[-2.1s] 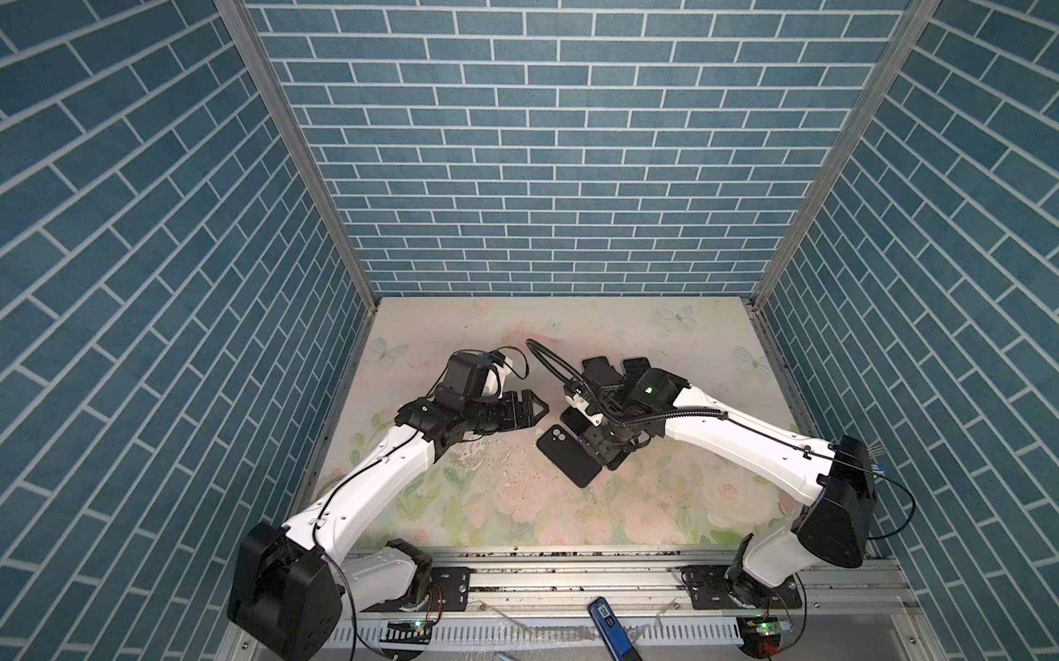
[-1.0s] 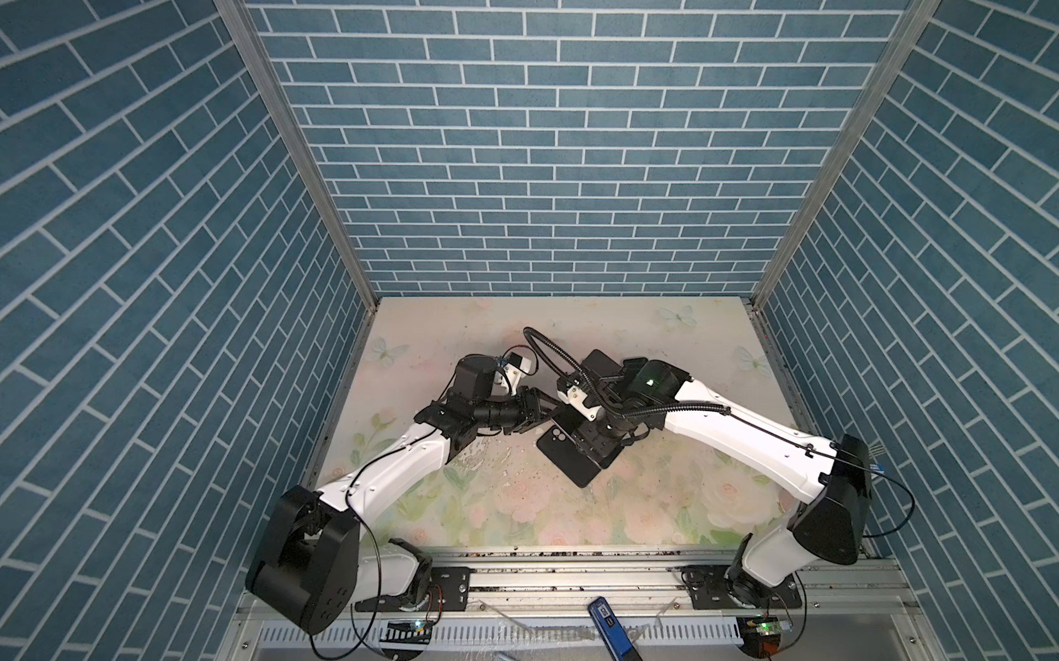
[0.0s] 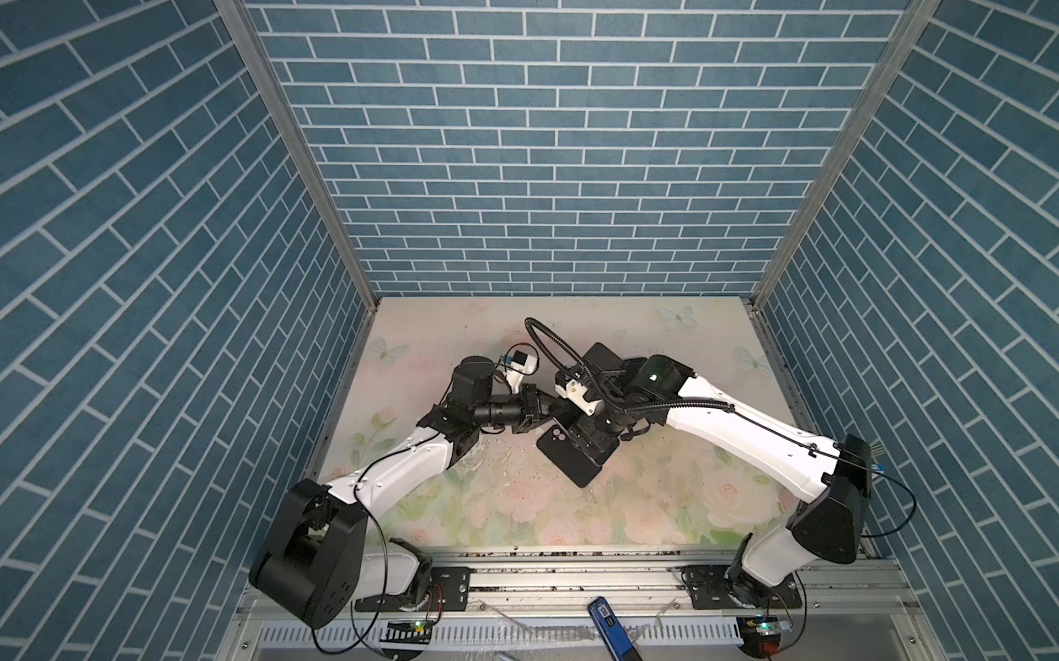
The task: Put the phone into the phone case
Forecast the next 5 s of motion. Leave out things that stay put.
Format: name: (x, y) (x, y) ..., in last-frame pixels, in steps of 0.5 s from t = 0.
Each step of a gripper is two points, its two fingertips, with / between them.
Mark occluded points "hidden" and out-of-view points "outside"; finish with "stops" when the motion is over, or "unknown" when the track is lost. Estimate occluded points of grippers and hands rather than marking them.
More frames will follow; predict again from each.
black smartphone: (584, 433) (578, 397) (572, 367) (571, 359) (569, 362) (569, 361) (584, 363) (639, 372) (650, 389) (650, 395) (651, 402)
robot's left gripper: (567, 407)/(568, 406) (550, 389)/(551, 387) (546, 355)/(546, 352) (544, 349)/(544, 347) (544, 354)/(544, 352) (542, 354)/(542, 352) (544, 366)/(545, 354) (526, 417)/(537, 416) (542, 436)/(552, 437) (541, 435)/(551, 436) (541, 439)/(543, 439)
robot's right gripper: (576, 445)/(599, 420) (593, 408)/(624, 387) (612, 365)/(620, 377) (609, 358)/(610, 367) (606, 359)/(605, 368) (595, 369)/(595, 373) (599, 368)/(599, 370) (667, 374)/(668, 375) (669, 396)/(671, 397) stops

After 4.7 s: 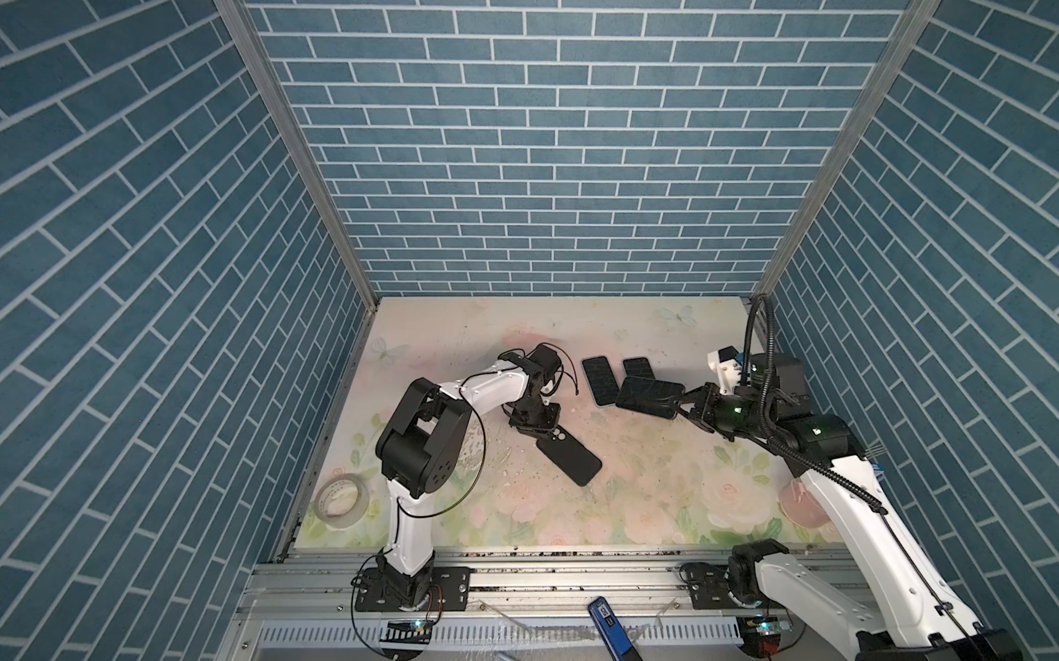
black smartphone: (650, 397) (651, 405) (647, 425) (645, 445) (640, 448) (634, 449) (614, 442) (584, 448) stops
robot's left gripper: (541, 436)/(550, 437) (540, 442)/(541, 442) (538, 457)/(548, 459) (545, 439)/(561, 439) (506, 430)/(546, 425) (505, 435)/(544, 430) (522, 444)/(555, 439) (537, 447)/(560, 443) (540, 452)/(560, 447) stops
robot's right gripper: (671, 401)/(672, 402) (673, 404)/(675, 406) (670, 429)/(671, 430) (670, 451)/(671, 453) (665, 457)/(666, 459) (658, 456)/(659, 458) (637, 446)/(639, 447) (603, 447)/(605, 448) stops

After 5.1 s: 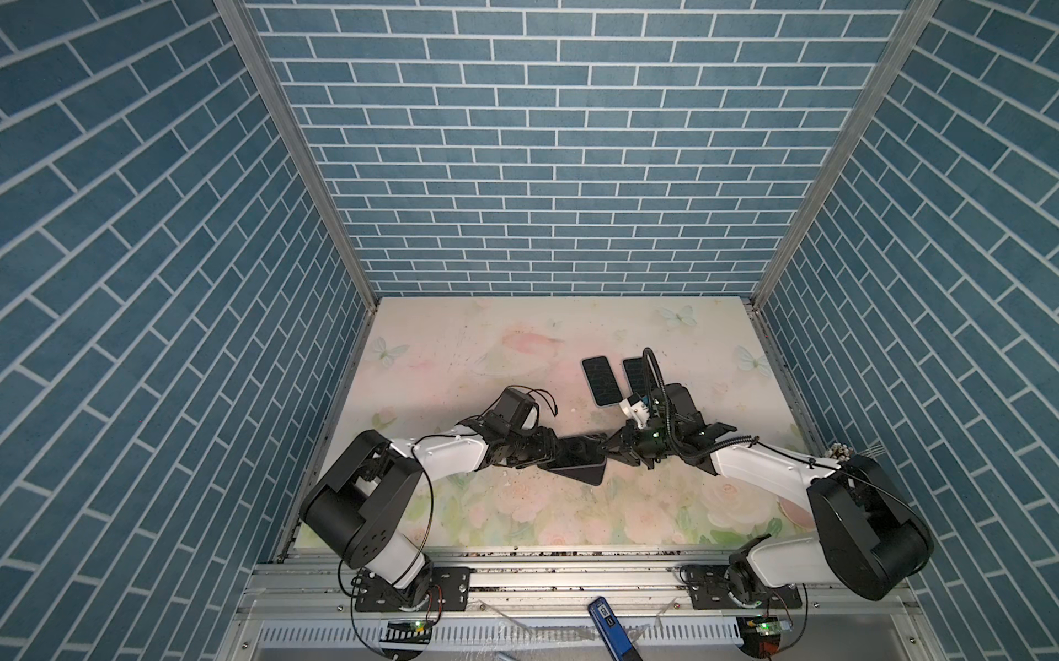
robot's right gripper: (598, 451)/(599, 452) (598, 451)/(599, 453) (598, 450)/(599, 452) (598, 451)/(599, 452) (596, 452)/(598, 453) (600, 465)/(616, 473) (616, 470)/(626, 473) stops

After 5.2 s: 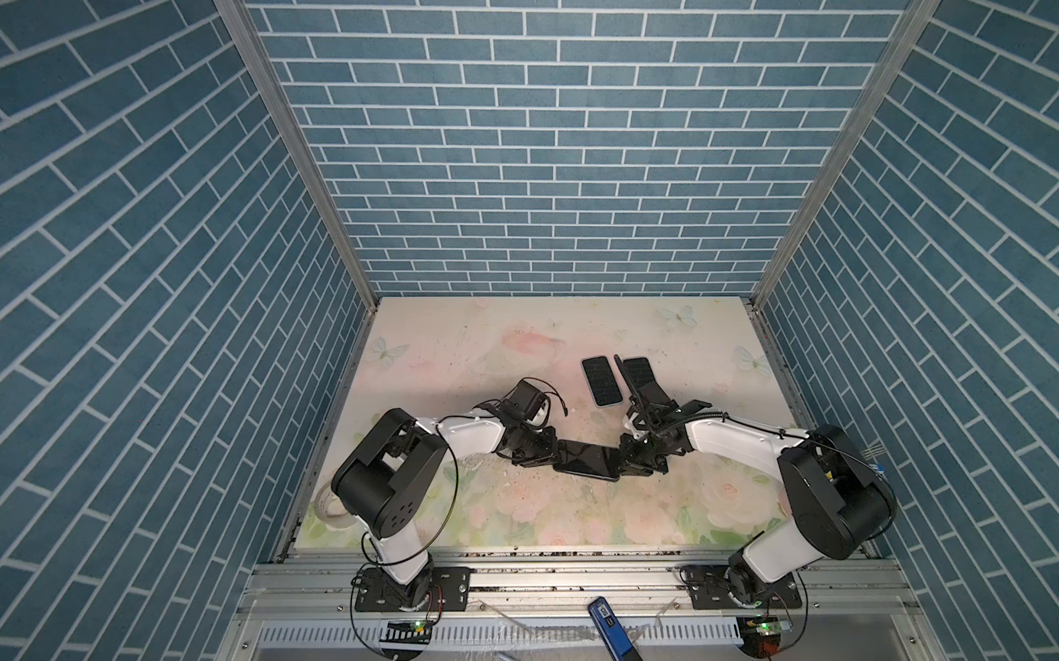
robot's left gripper: (556, 461)/(563, 459) (556, 461)/(563, 460) (556, 461)/(563, 460) (556, 461)/(563, 460) (556, 461)/(563, 460) (555, 460)/(562, 458) (550, 464)/(558, 463) (544, 471)/(553, 470) (552, 489)/(561, 488) (559, 481)/(568, 480) (560, 480)/(568, 479)
robot's right gripper: (615, 473)/(618, 473) (617, 475)/(618, 475) (617, 476)/(618, 477) (618, 478)/(618, 478) (618, 479)/(618, 479) (617, 480)/(618, 480) (612, 467)/(612, 467) (616, 444)/(616, 444) (608, 453)/(609, 453) (603, 490)/(604, 490) (617, 432)/(620, 433)

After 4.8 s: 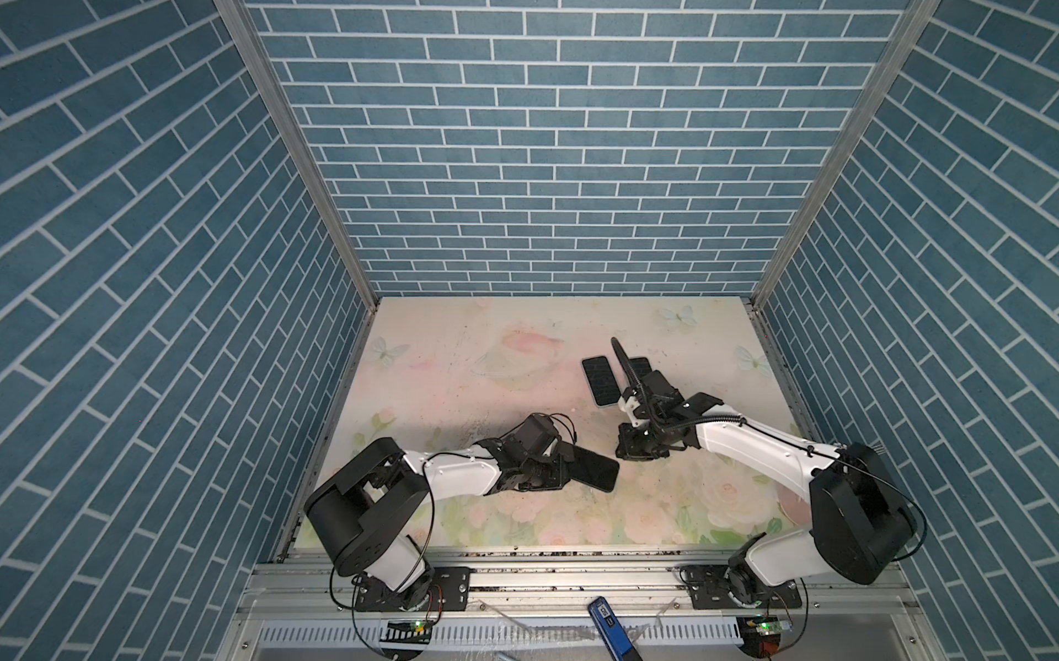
robot's left gripper: (561, 479)/(569, 478) (554, 483)/(563, 482) (568, 471)/(577, 470) (565, 482)/(573, 481) (573, 486)/(582, 485) (565, 487)/(574, 487) (467, 437)/(511, 442) (422, 454)/(468, 461) (440, 458)/(487, 468) (432, 458)/(477, 467) (432, 458)/(477, 467)
robot's right gripper: (617, 454)/(619, 454) (612, 448)/(614, 448) (606, 488)/(609, 488) (609, 489)/(618, 489) (601, 480)/(606, 480) (594, 478)/(610, 479) (580, 484)/(607, 479) (567, 490)/(608, 479) (575, 497)/(614, 488) (578, 495)/(610, 491) (575, 473)/(606, 468)

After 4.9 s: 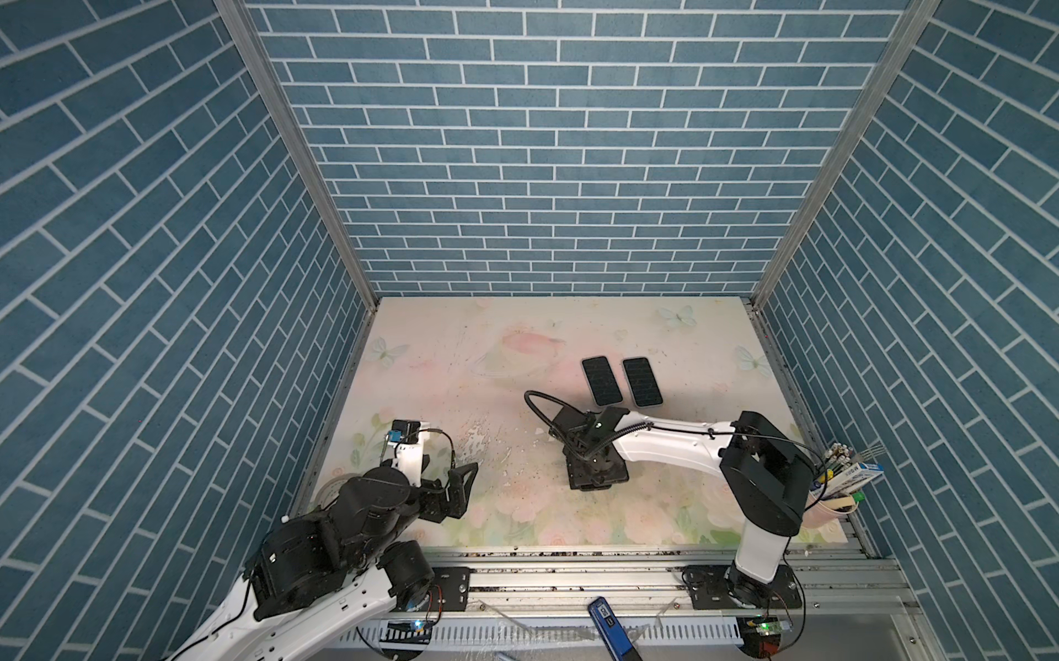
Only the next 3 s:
black smartphone: (587, 458) (570, 409) (563, 386) stops
black phone case: (587, 458) (570, 409) (563, 386) stops
robot's left gripper: (432, 458)/(477, 467) (429, 457)/(476, 463) (427, 455)/(474, 457) (423, 418)/(472, 416) (400, 407)/(446, 394) (404, 394)/(450, 388) (416, 394)/(458, 396)
robot's right gripper: (578, 480)/(609, 476) (556, 428)/(584, 423) (546, 406)/(580, 397) (637, 357)/(680, 353) (697, 416)/(741, 414) (700, 397)/(743, 399) (712, 382)/(754, 389)

